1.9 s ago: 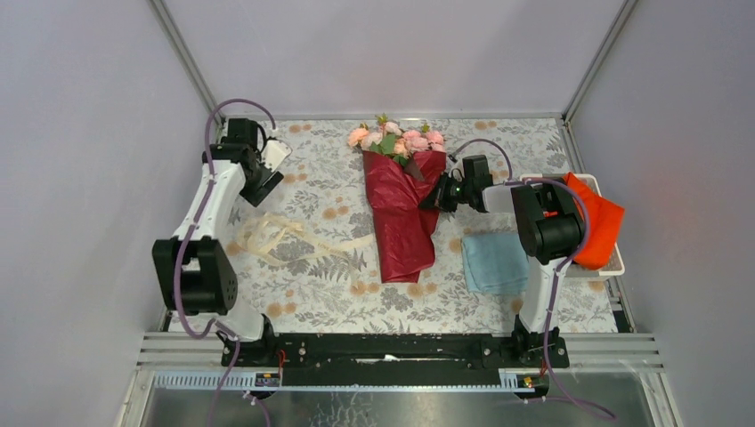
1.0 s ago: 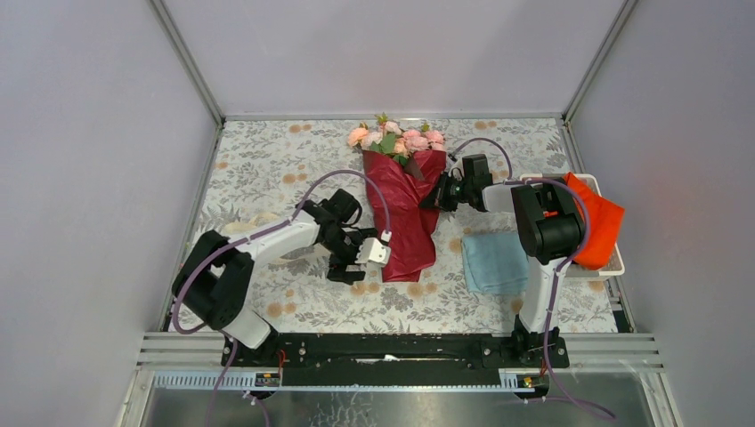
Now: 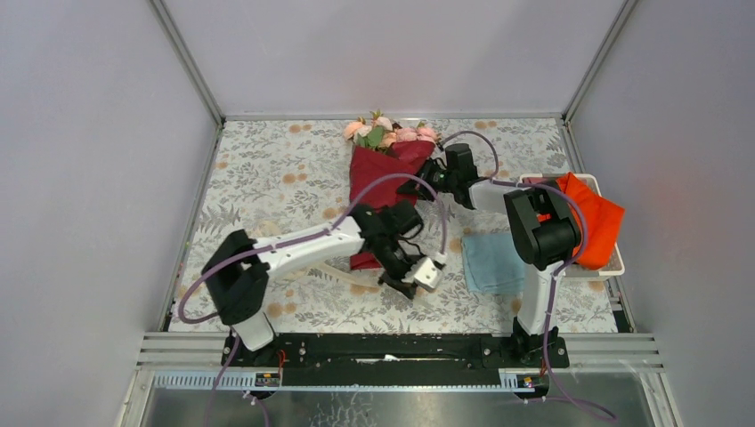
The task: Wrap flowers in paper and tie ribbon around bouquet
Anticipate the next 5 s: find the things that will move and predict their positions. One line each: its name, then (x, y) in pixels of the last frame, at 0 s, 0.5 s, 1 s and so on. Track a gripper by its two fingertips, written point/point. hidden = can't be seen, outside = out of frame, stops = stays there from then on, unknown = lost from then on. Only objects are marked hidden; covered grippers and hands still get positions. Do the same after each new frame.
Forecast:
flower bouquet in dark red paper: (385, 184) (381, 175) (382, 176) (386, 193) (387, 203) (387, 211) (387, 217) (387, 217) (387, 217) stops
cream ribbon: (316, 259) (338, 267) (351, 263) (343, 260) (341, 259) (340, 259) (340, 258) (344, 252) (361, 261) (366, 258) (370, 255)
robot's left gripper: (412, 299)/(412, 299) (438, 304)/(438, 304) (474, 257)/(465, 274) (425, 196)/(422, 234) (271, 240)/(293, 256) (261, 261)/(284, 276) (262, 208)/(262, 208) (263, 133)/(263, 133) (330, 220)/(330, 220) (388, 246)/(388, 246) (391, 247)/(391, 247)
robot's right gripper: (397, 191)/(397, 191) (394, 181)/(394, 181) (395, 184)/(395, 184) (399, 191)/(399, 191) (399, 211)/(399, 211) (399, 214)/(399, 214) (402, 224)/(402, 224) (403, 226)/(403, 226) (400, 230)/(400, 230) (402, 231)/(411, 236) (434, 219)/(451, 219)

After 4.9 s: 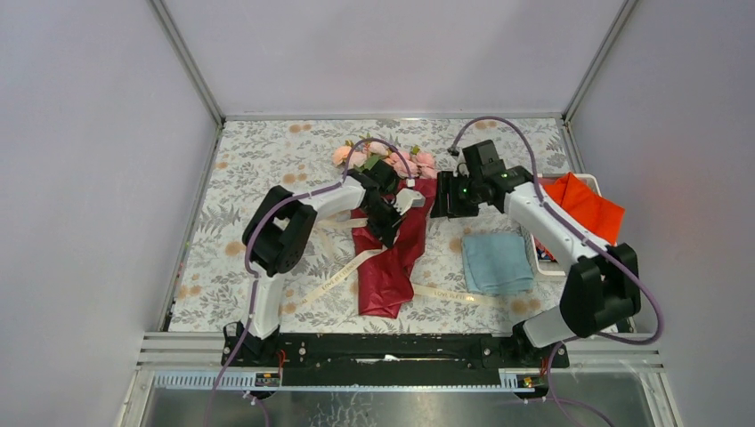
cream ribbon: (370, 255) (370, 255) (370, 255) (370, 255) (370, 255) (369, 254) (367, 253) (365, 251) (365, 250) (365, 249) (371, 239)
robot's left gripper: (390, 247)/(390, 247) (391, 247)/(391, 247) (391, 247)/(391, 247) (391, 246)/(391, 246) (391, 246)/(391, 246) (390, 245)/(390, 245) (387, 242)/(387, 242) (388, 237)/(388, 237) (388, 237)/(388, 237) (388, 236)/(388, 236) (393, 219)/(393, 219)
robot's right gripper: (430, 216)/(447, 217) (447, 289)/(471, 287) (449, 298)/(469, 292) (440, 297)/(458, 291) (433, 306)/(454, 301) (431, 285)/(438, 284) (432, 249)/(432, 249) (436, 234)/(442, 233) (445, 230)/(462, 227) (454, 236)/(468, 234) (502, 190)/(502, 190)

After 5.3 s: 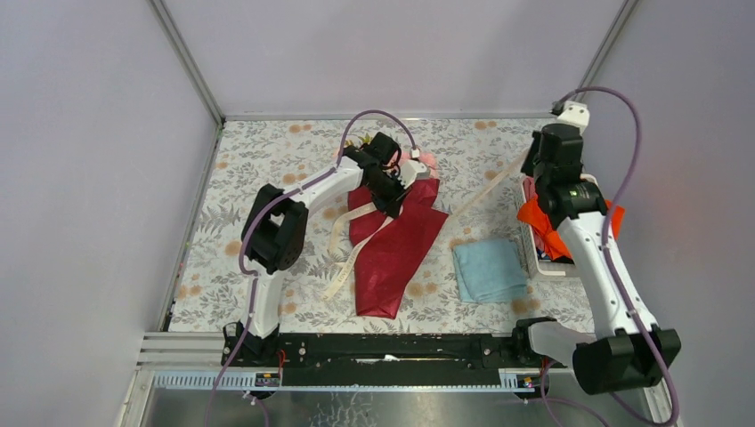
robot's left gripper: (395, 215)/(395, 215) (398, 213)/(398, 213) (396, 227)/(396, 227) (388, 213)/(388, 213) (395, 228)/(395, 228) (404, 244)/(404, 244) (398, 221)/(398, 221) (410, 211)/(410, 211) (415, 207)/(415, 207) (399, 195)/(409, 203) (365, 195)/(379, 209)
robot's right gripper: (535, 154)/(535, 154) (533, 116)/(533, 116) (393, 199)/(393, 199) (404, 240)/(404, 240) (401, 222)/(401, 222) (386, 211)/(394, 212) (409, 212)/(417, 212) (389, 229)/(402, 227) (391, 218)/(400, 219) (413, 215)/(413, 215) (414, 216)/(414, 216)

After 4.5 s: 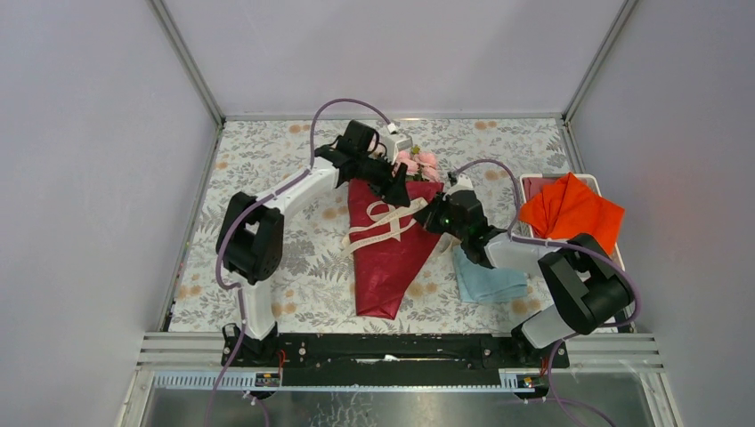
cream ribbon: (382, 226) (383, 224) (386, 215) (386, 211) (380, 215) (377, 217) (378, 216) (380, 216) stops
robot's left gripper: (397, 193)/(408, 202) (365, 196)/(379, 210) (371, 208)/(371, 208) (367, 192)/(367, 192) (299, 221)/(306, 227) (356, 196)/(364, 222) (369, 206)/(374, 225) (366, 217)/(366, 217) (376, 212)/(376, 212) (385, 196)/(385, 196) (387, 199)/(387, 199)
robot's right gripper: (414, 215)/(414, 215) (414, 215)/(414, 215) (418, 200)/(418, 200) (423, 192)/(423, 192) (419, 199)/(419, 199) (415, 198)/(415, 198) (416, 193)/(416, 193) (417, 189)/(418, 189) (407, 155)/(407, 155) (388, 200)/(391, 200) (400, 195)/(414, 192)

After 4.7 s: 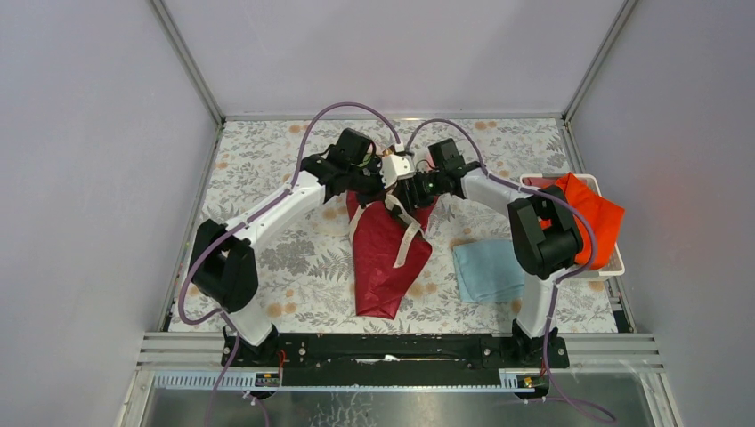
cream ribbon: (388, 216) (382, 213) (376, 210) (369, 212) (357, 224) (352, 226) (352, 222) (352, 218) stops
robot's left gripper: (384, 198)/(384, 198) (390, 195)/(390, 195) (392, 187)/(392, 187) (394, 185)/(394, 185) (376, 212)/(377, 216) (367, 203)/(373, 224) (375, 194)/(382, 220) (377, 203)/(378, 210) (375, 213)/(375, 213) (378, 198)/(378, 198) (373, 195)/(374, 196)
robot's right gripper: (392, 213)/(400, 211) (414, 189)/(426, 187) (391, 209)/(396, 207) (398, 198)/(404, 197) (407, 202)/(413, 199) (401, 204)/(407, 202) (402, 202)/(409, 200) (400, 201)/(406, 200) (397, 209)/(402, 205) (397, 216)/(402, 210) (387, 205)/(393, 196)

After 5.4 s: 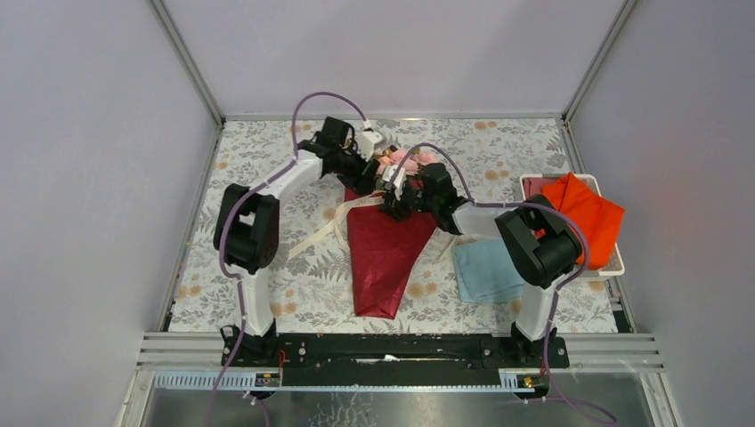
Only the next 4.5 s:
cream ribbon: (355, 212) (355, 212) (360, 209) (363, 206) (363, 205) (368, 206) (376, 207) (379, 209) stops
robot's left gripper: (358, 179)/(371, 190) (321, 199)/(336, 219) (311, 231)/(318, 241) (315, 234)/(315, 234) (316, 234)/(316, 234) (318, 218)/(322, 223) (364, 188)/(373, 210) (386, 193)/(389, 210) (390, 198)/(390, 199) (389, 206)/(389, 206)
robot's right gripper: (378, 210)/(382, 197) (378, 213)/(383, 197) (376, 208)/(381, 191) (377, 203)/(383, 187) (382, 197)/(382, 197) (386, 204)/(386, 204) (401, 229)/(402, 228) (407, 235)/(408, 235) (411, 234)/(412, 233) (415, 235)/(416, 235)

